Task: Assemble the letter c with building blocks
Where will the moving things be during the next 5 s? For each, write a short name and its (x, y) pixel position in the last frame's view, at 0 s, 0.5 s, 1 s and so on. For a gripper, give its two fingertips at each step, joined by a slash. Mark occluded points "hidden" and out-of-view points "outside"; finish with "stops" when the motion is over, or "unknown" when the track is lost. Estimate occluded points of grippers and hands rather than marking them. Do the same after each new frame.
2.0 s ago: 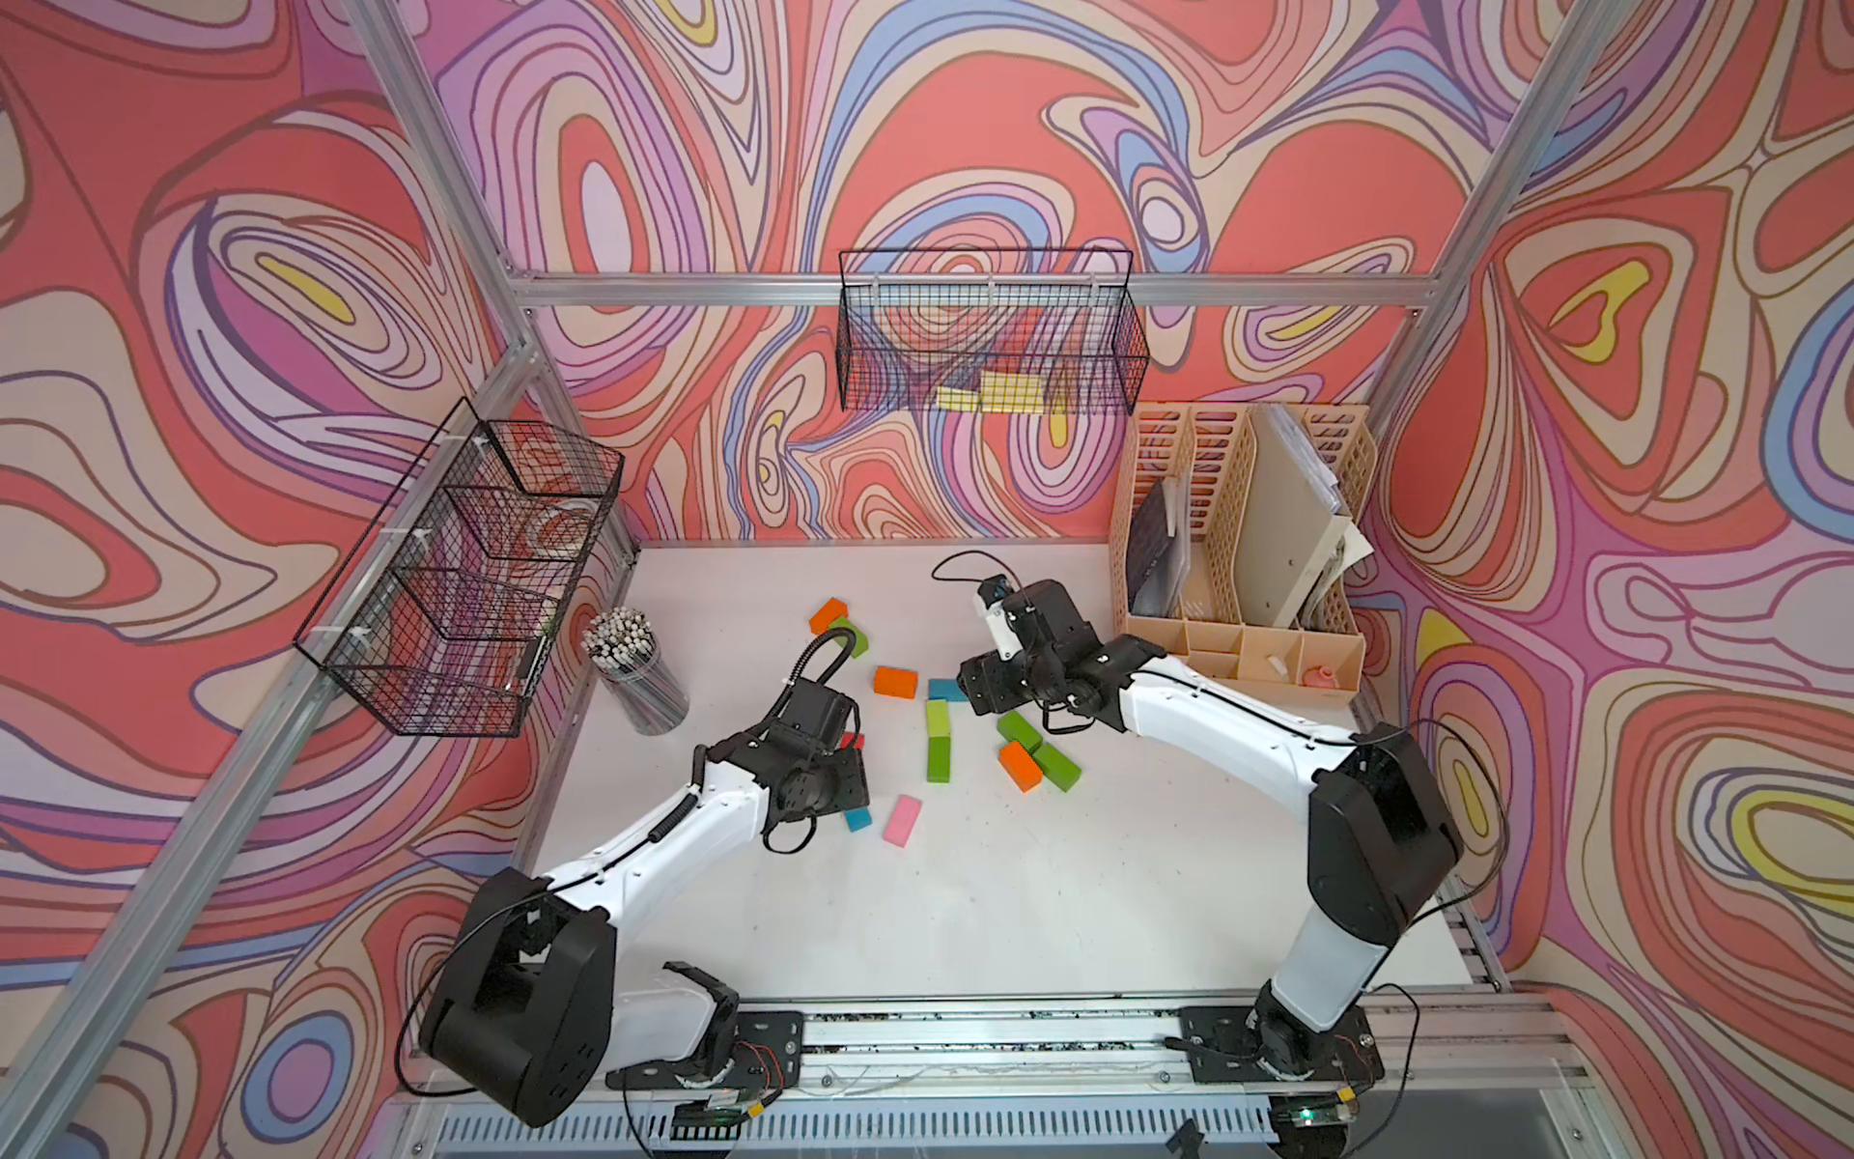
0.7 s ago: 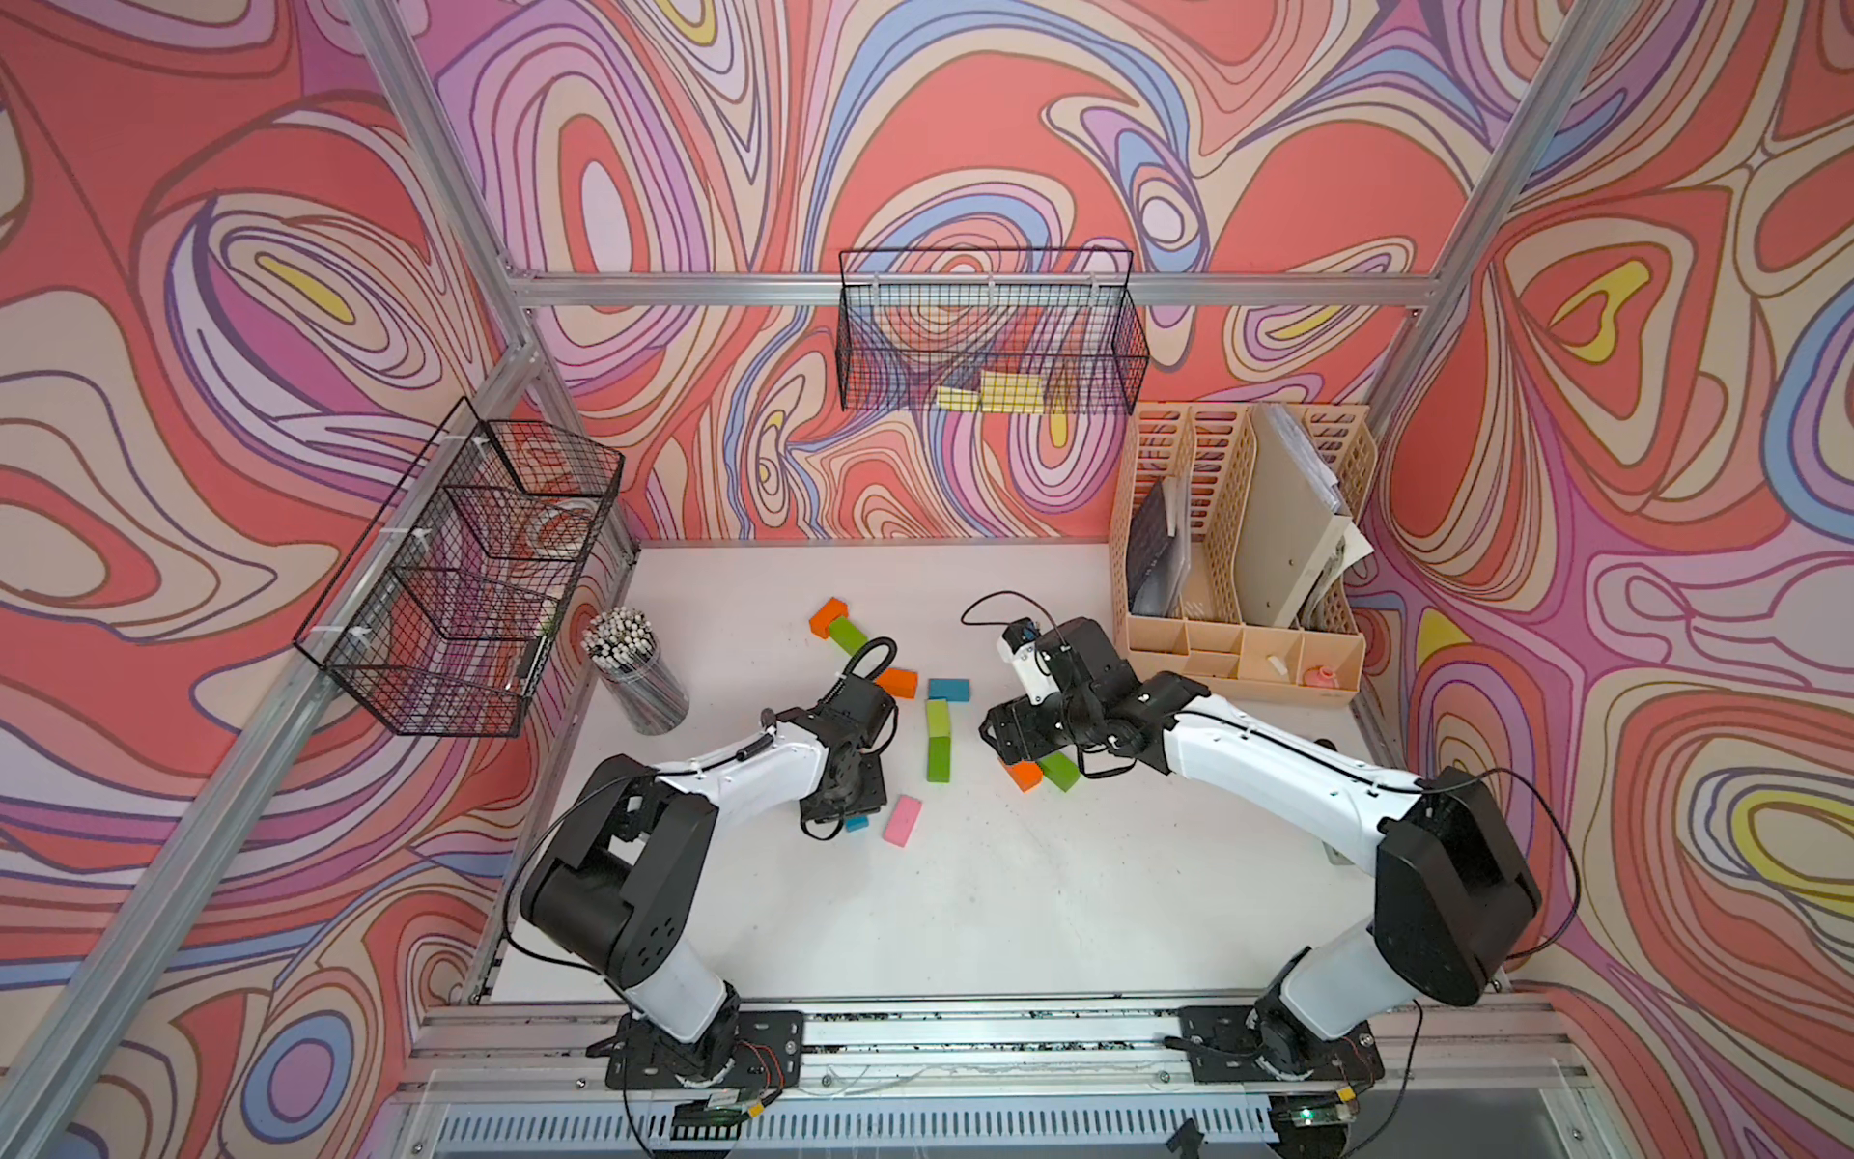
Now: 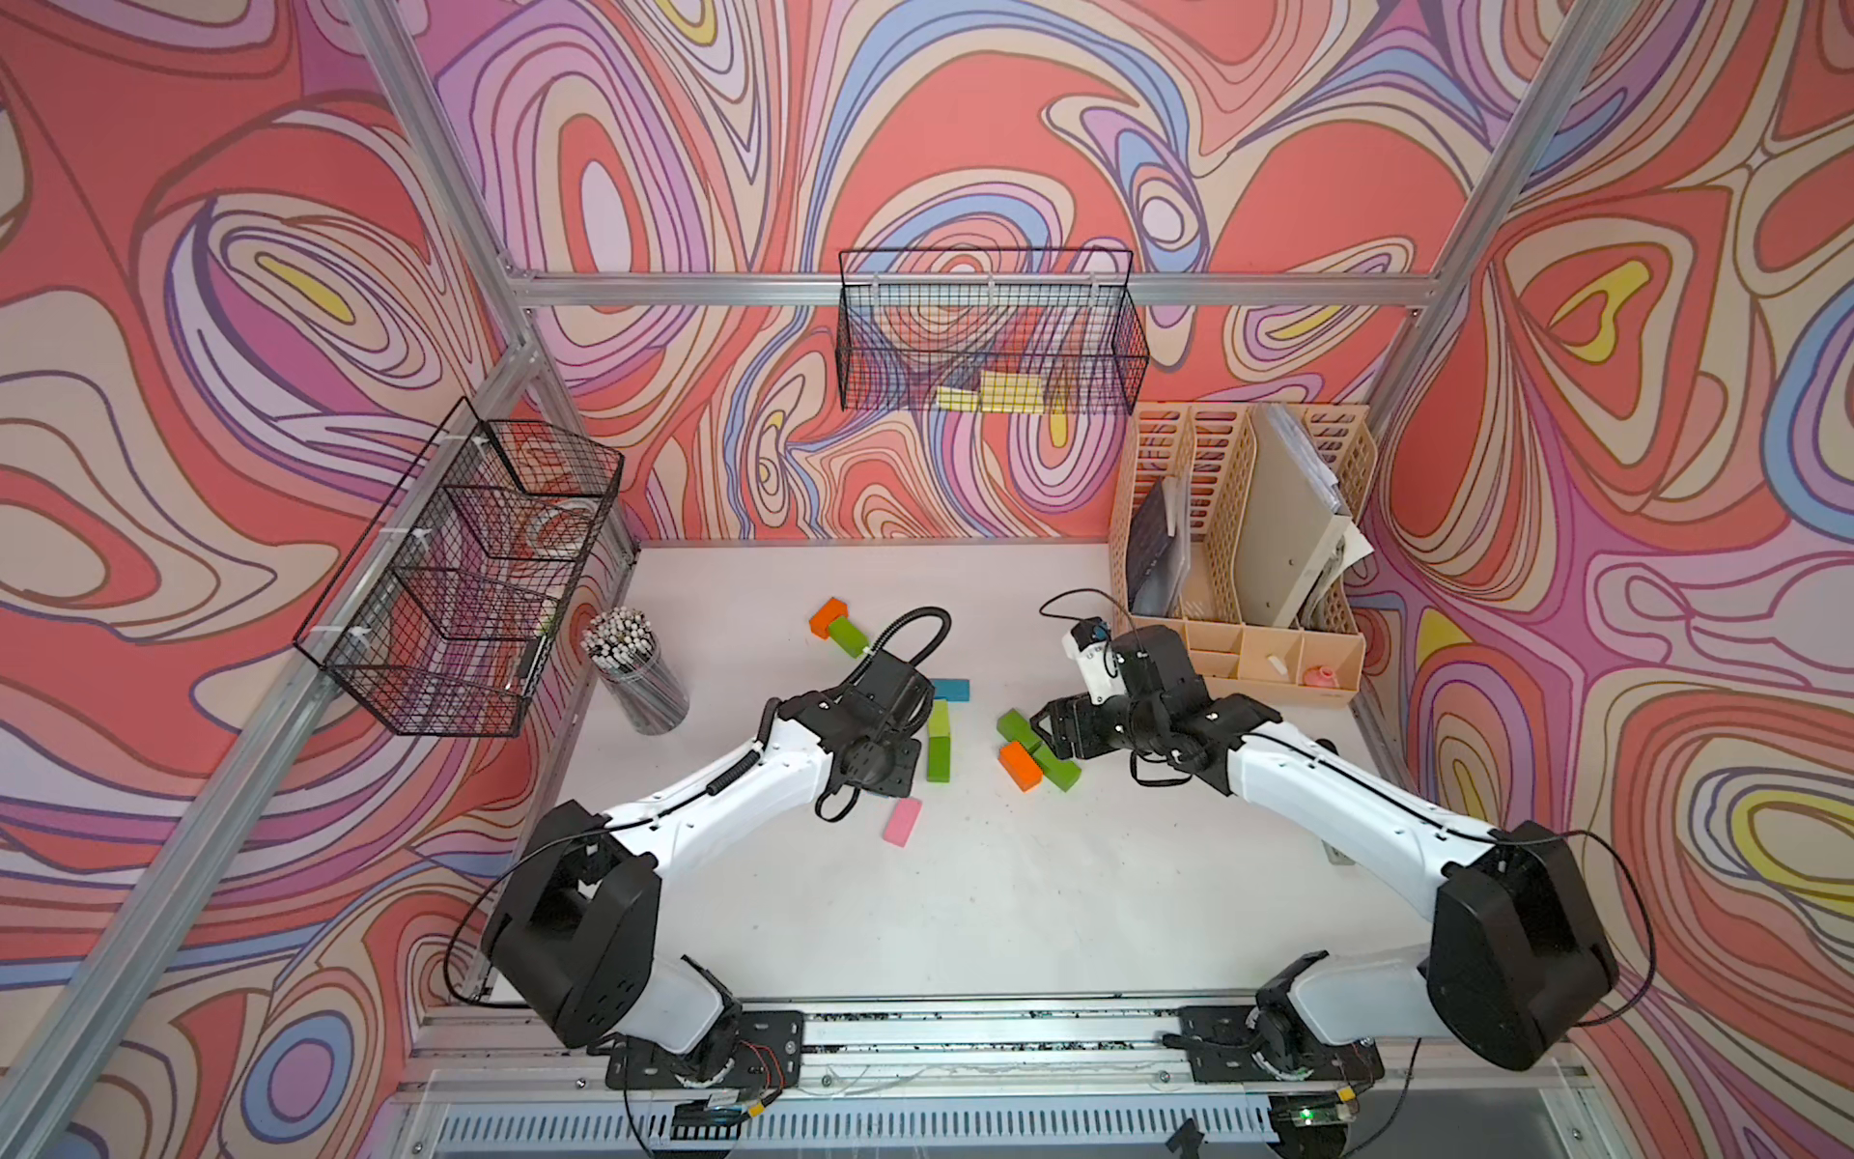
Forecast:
robot's left gripper: (877, 764)/(899, 770) (930, 771)/(942, 790) (941, 784)/(945, 805) (956, 771)/(958, 792) (960, 783)/(962, 804) (959, 788)/(961, 808) (959, 790)/(961, 812) (960, 788)/(962, 817) (976, 763)/(986, 790) (945, 771)/(968, 784) (872, 777)/(897, 779)
robot's right gripper: (1033, 723)/(1079, 711) (1044, 718)/(1087, 708) (1057, 711)/(1100, 707) (1064, 708)/(1106, 707) (1069, 705)/(1110, 706) (1070, 705)/(1111, 707) (1072, 705)/(1111, 707) (1072, 706)/(1112, 708) (1074, 705)/(1111, 707) (1048, 731)/(1079, 725) (977, 764)/(1001, 731)

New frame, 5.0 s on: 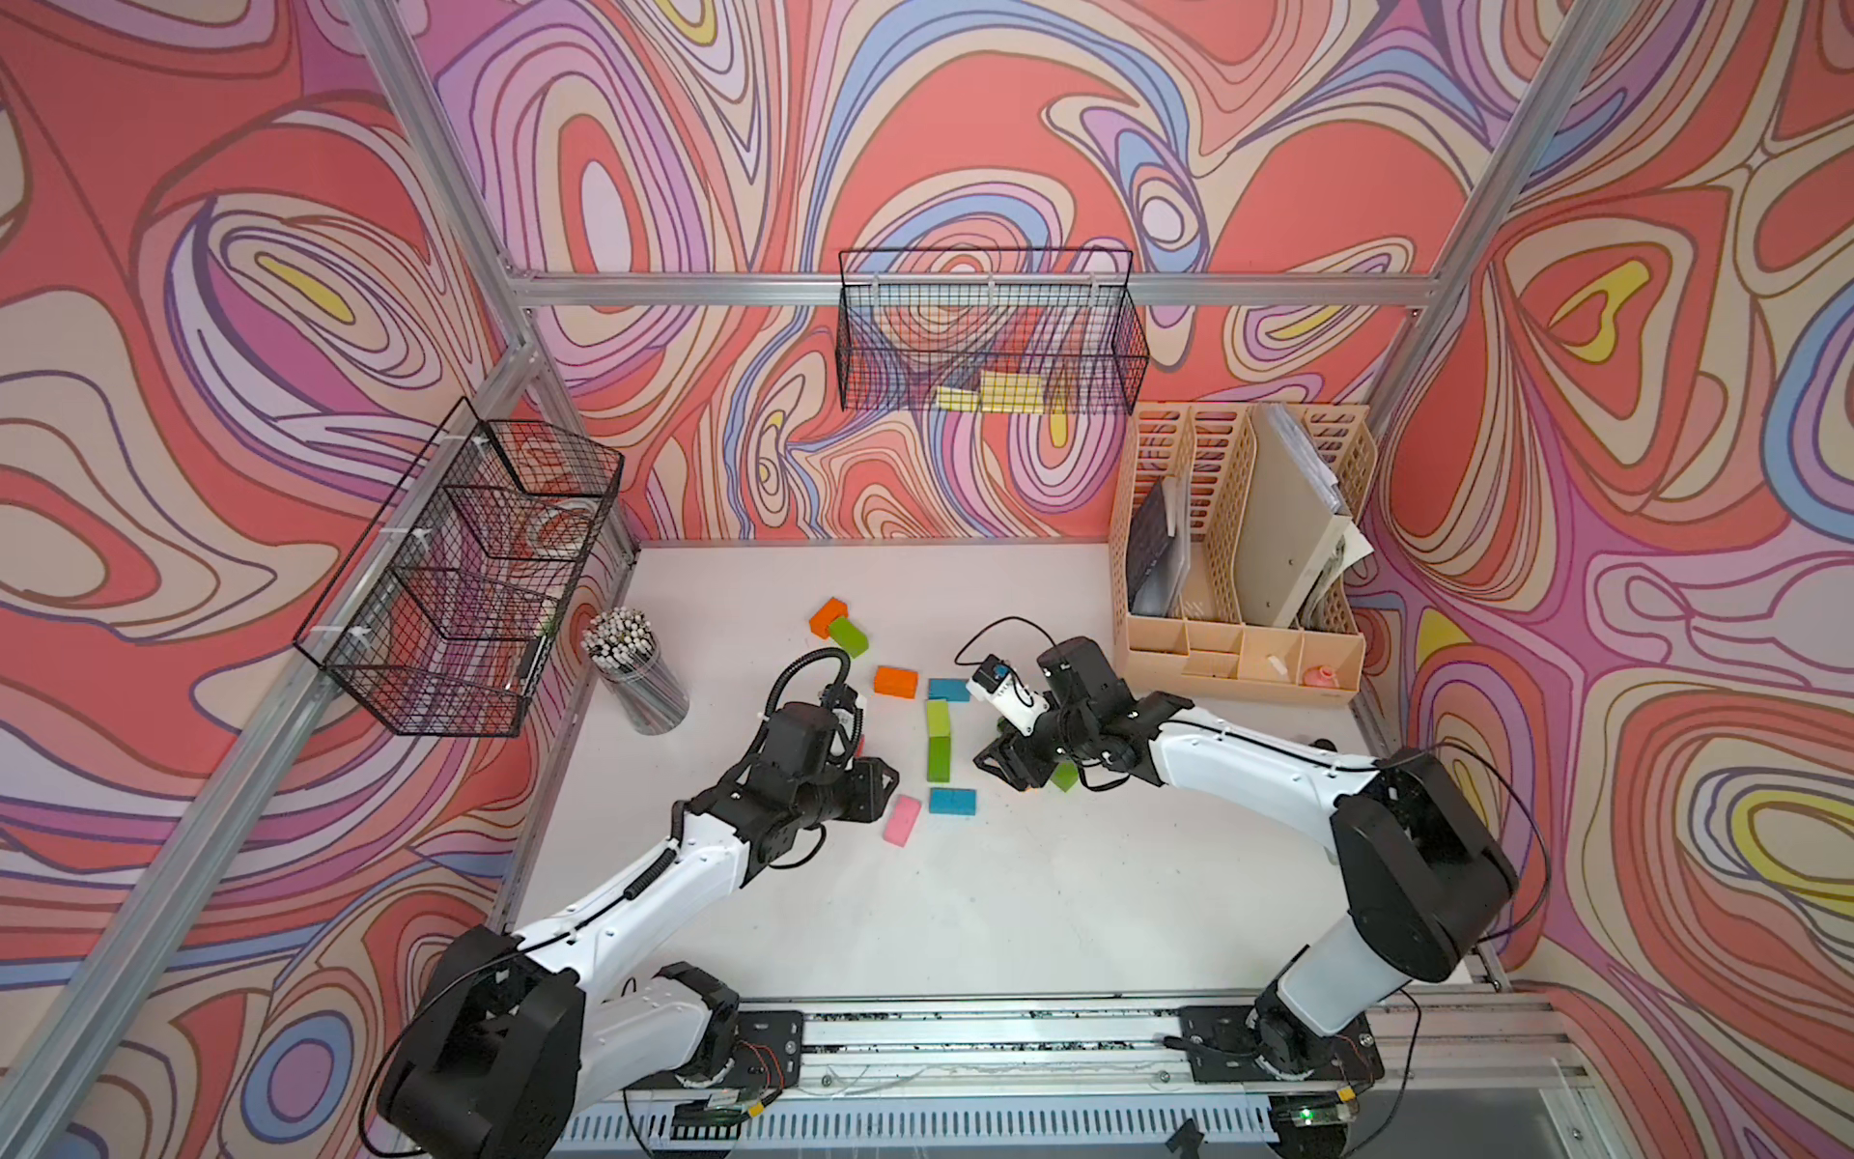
robot's left gripper: (872, 777)/(897, 779) (853, 793)/(878, 793) (852, 797)/(878, 797) (850, 795)/(876, 794) (849, 794)/(876, 794) (848, 794)/(875, 794) (847, 793)/(875, 793) (847, 793)/(875, 793) (845, 793)/(873, 792) (836, 792)/(865, 791) (814, 768)/(861, 765)
robot's right gripper: (977, 764)/(1000, 731) (966, 800)/(981, 759) (962, 816)/(972, 776) (961, 814)/(970, 779) (962, 814)/(969, 784) (957, 812)/(963, 784) (953, 809)/(961, 782) (951, 807)/(959, 780) (950, 811)/(963, 769) (951, 753)/(976, 725) (962, 712)/(1009, 691)

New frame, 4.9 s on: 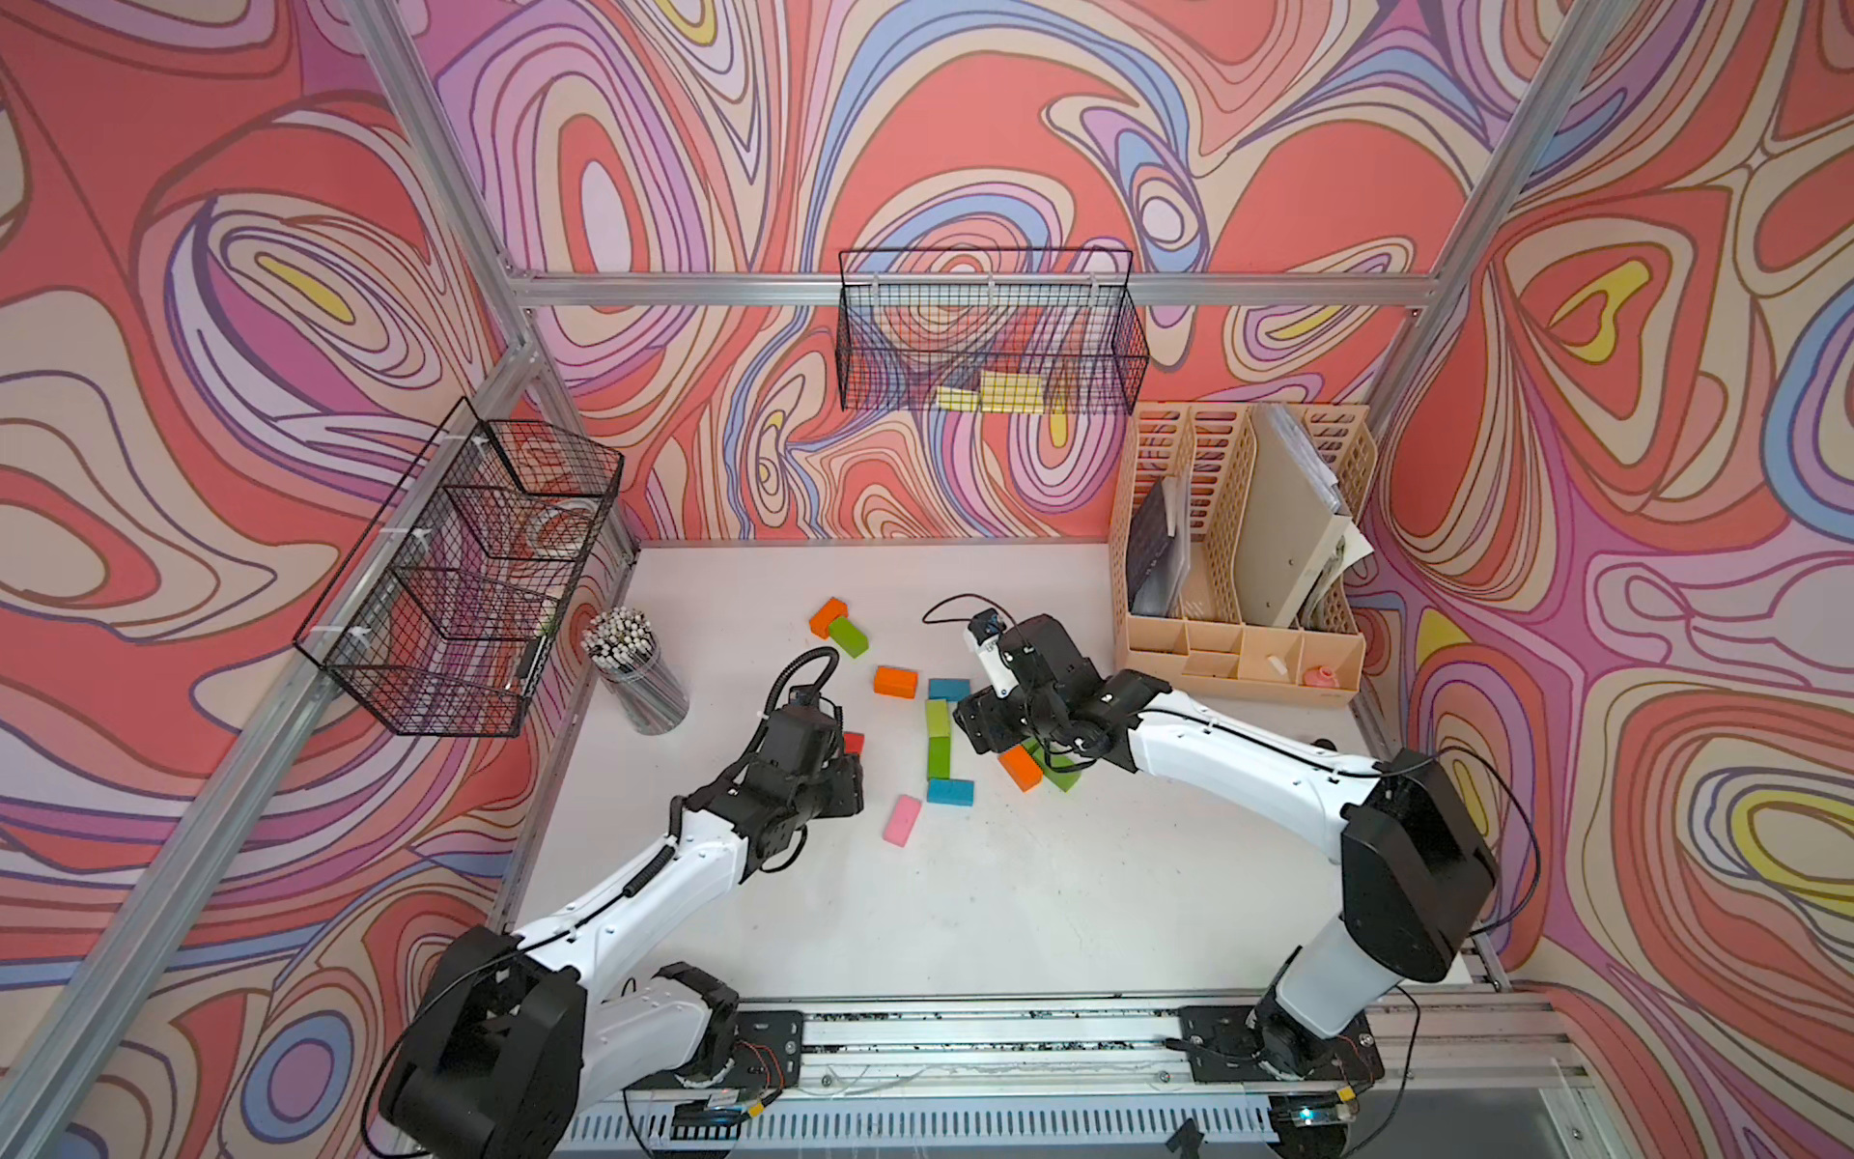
red block: (849, 753) (851, 754) (853, 755) (855, 756) hidden (946, 770) (957, 759) (974, 729) (990, 703) (997, 685) (999, 676)
robot's left gripper: (816, 775)/(860, 772) (826, 748)/(872, 747) (836, 750)/(870, 752) (851, 748)/(871, 751) (921, 752)/(937, 765) (945, 760)/(959, 776) (943, 761)/(957, 777) (928, 755)/(959, 780) (891, 758)/(923, 769) stops
robot's right gripper: (957, 716)/(1003, 693) (992, 709)/(1044, 695) (1006, 709)/(1050, 700) (1005, 704)/(1038, 704) (980, 704)/(999, 716) (954, 745)/(971, 757) (946, 762)/(954, 769) (973, 728)/(978, 733) (1003, 692)/(1009, 697) (1006, 675)/(1012, 681) (1005, 666)/(1012, 674)

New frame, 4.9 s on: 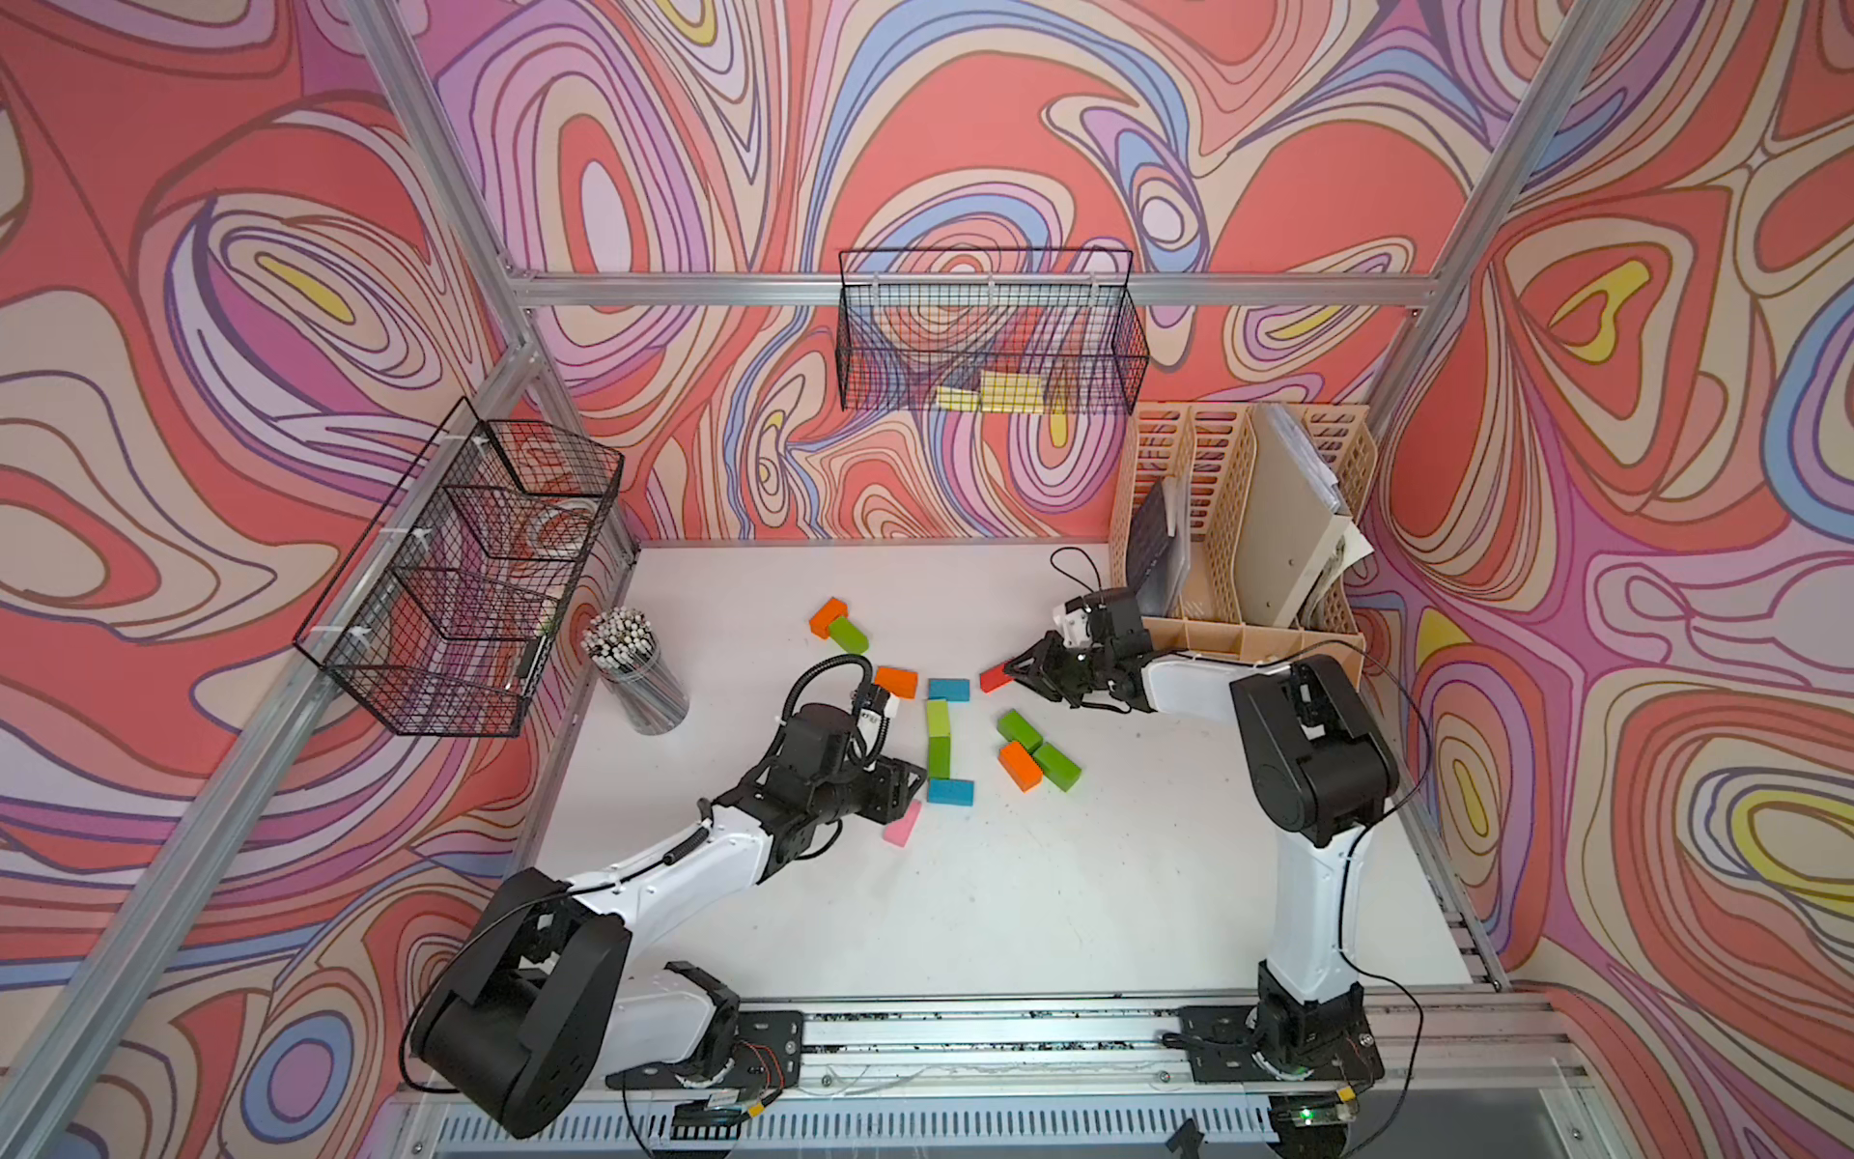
robot's right gripper: (1006, 667)/(1012, 674) (1004, 670)/(1014, 681) (1005, 675)/(1020, 688) (1011, 673)/(1033, 686) (1016, 660)/(1054, 654) (1013, 670)/(1036, 649) (1016, 688)/(1033, 665) (1010, 692)/(1026, 670) (1005, 692)/(1017, 672) stops

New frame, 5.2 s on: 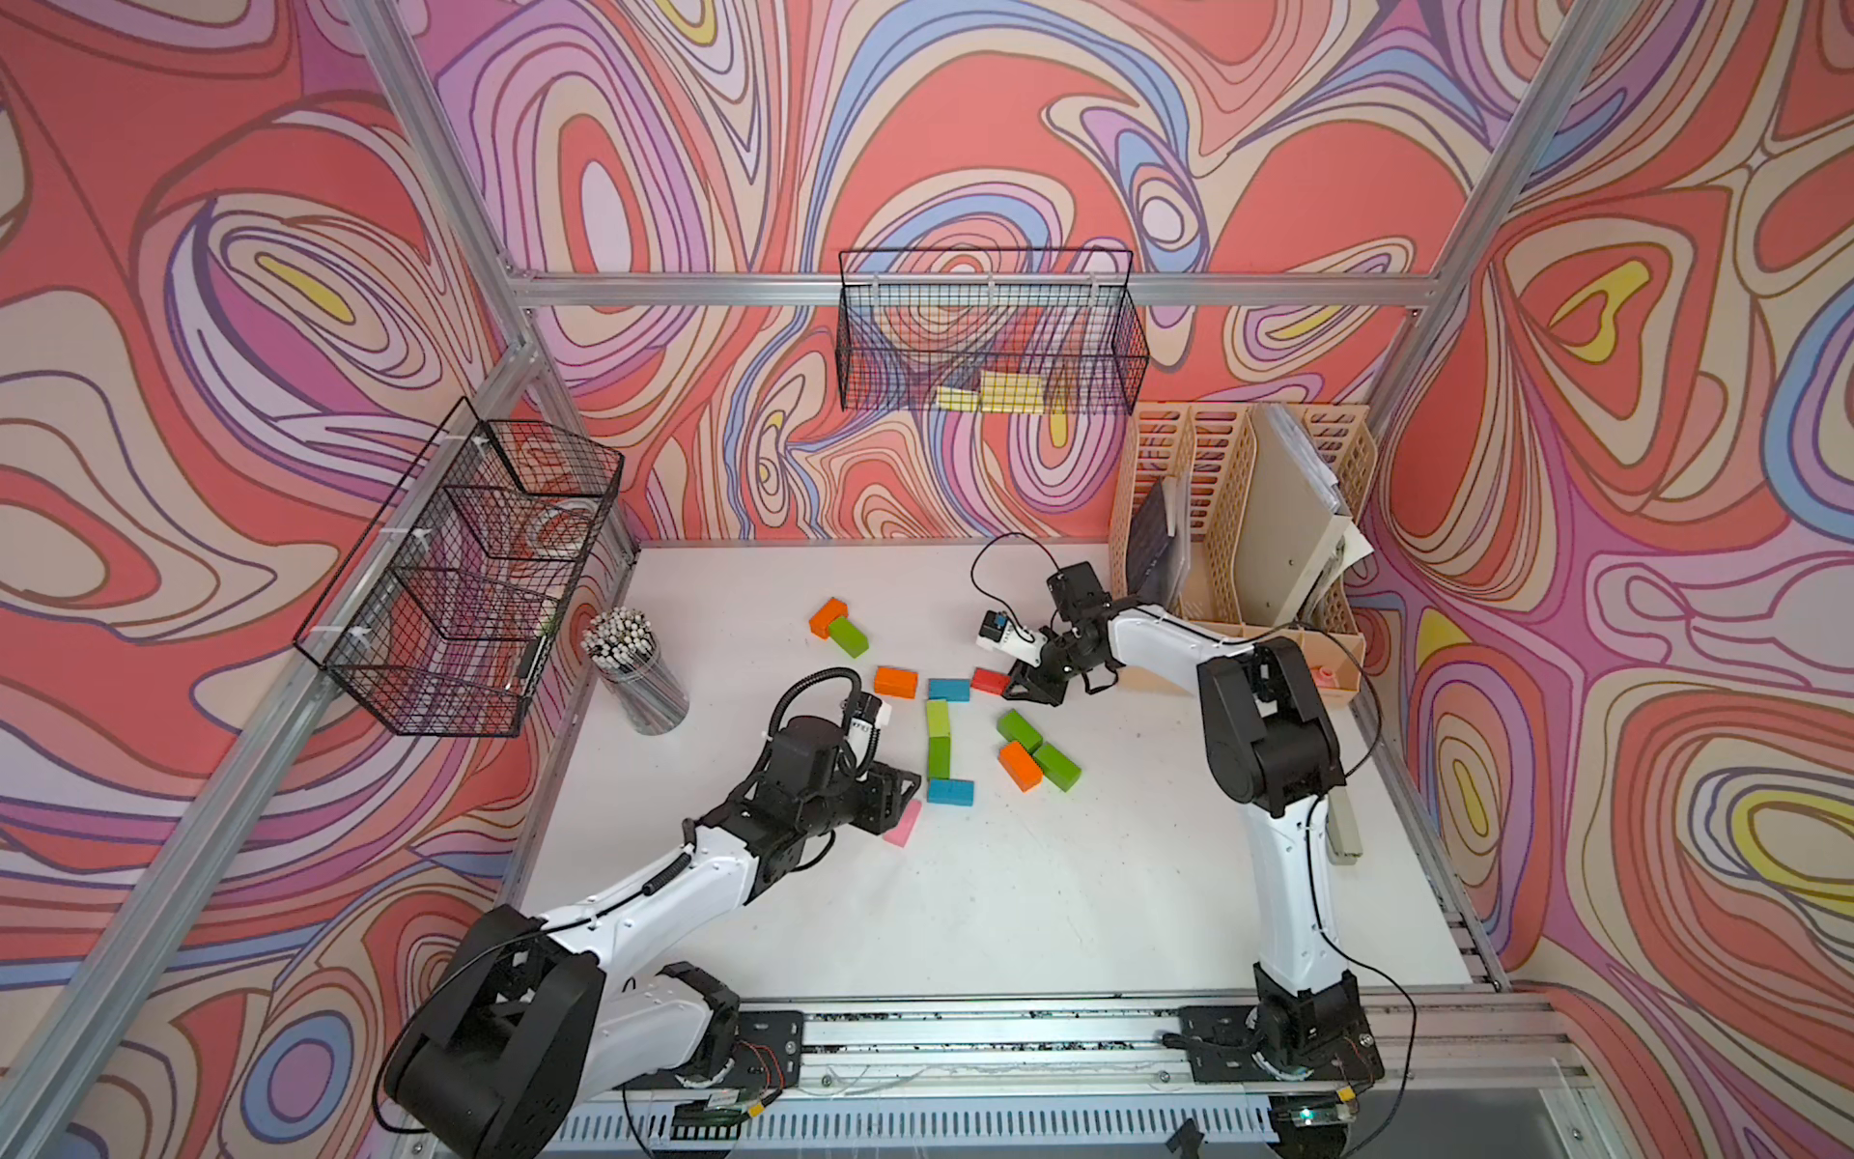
robot's left gripper: (889, 770)/(919, 781) (889, 772)/(919, 782) (888, 770)/(918, 781) (888, 770)/(918, 782) (887, 769)/(918, 780) (886, 768)/(917, 780) (883, 767)/(913, 778) (874, 775)/(905, 782) (874, 801)/(913, 807) (882, 812)/(916, 818) (889, 810)/(918, 816)
robot's right gripper: (1005, 696)/(1010, 681) (1009, 703)/(1012, 687) (1009, 705)/(1011, 688) (1008, 703)/(1010, 686) (1004, 704)/(1005, 685) (997, 702)/(1002, 667) (993, 683)/(1005, 648) (1015, 638)/(1047, 623) (1017, 677)/(1053, 672) stops

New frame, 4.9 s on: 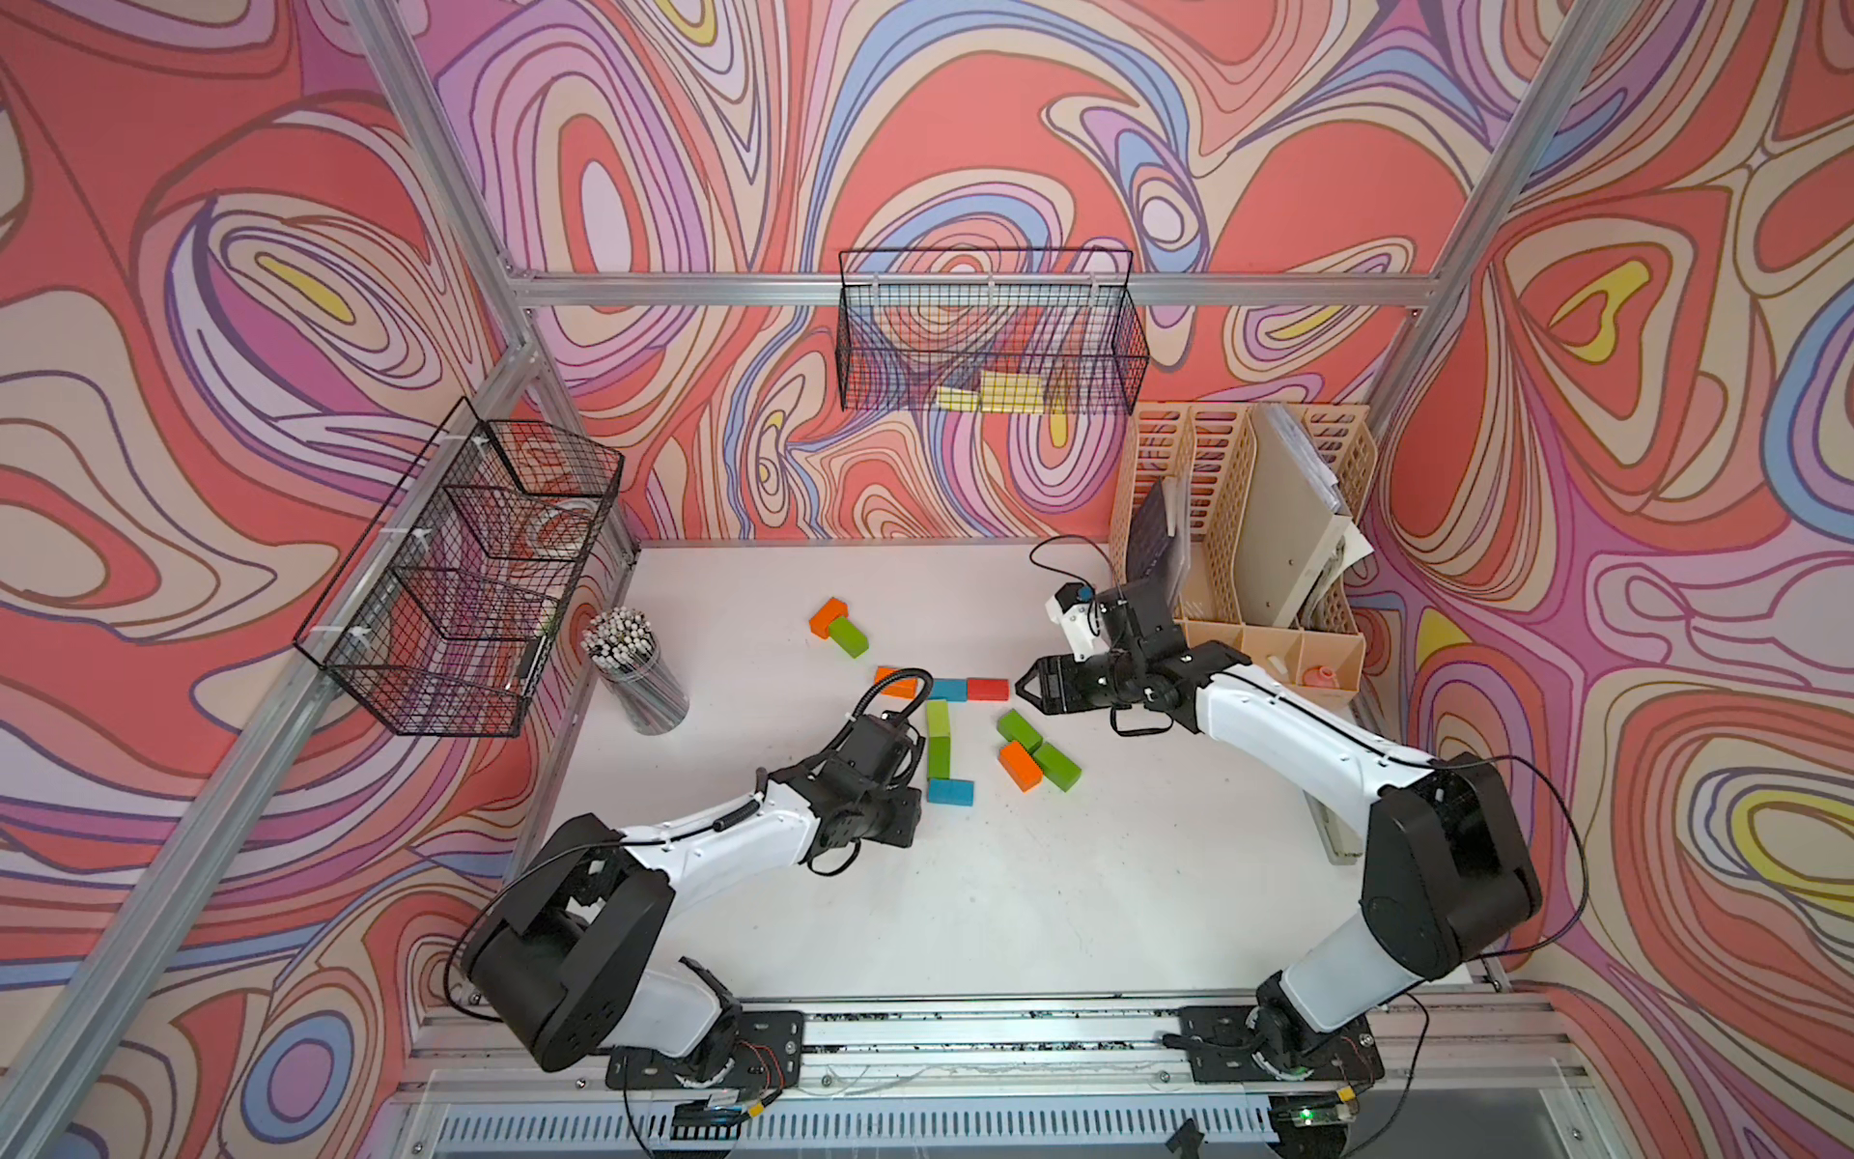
pink block: hidden hidden hidden hidden (979, 806) (1005, 808) (1012, 807) (1020, 806) (1017, 803) stops
robot's left gripper: (889, 810)/(919, 816) (893, 809)/(922, 817) (892, 815)/(914, 822) (905, 790)/(925, 799) (976, 793)/(987, 813) (1002, 799)/(1008, 821) (1017, 793)/(1021, 815) (1017, 797)/(1019, 818) (1016, 793)/(1019, 814) stops
robot's right gripper: (1017, 689)/(1051, 684) (1013, 705)/(1041, 701) (1014, 726)/(1040, 722) (1039, 728)/(1065, 727) (1056, 732)/(1081, 733) (1067, 728)/(1091, 731) stops

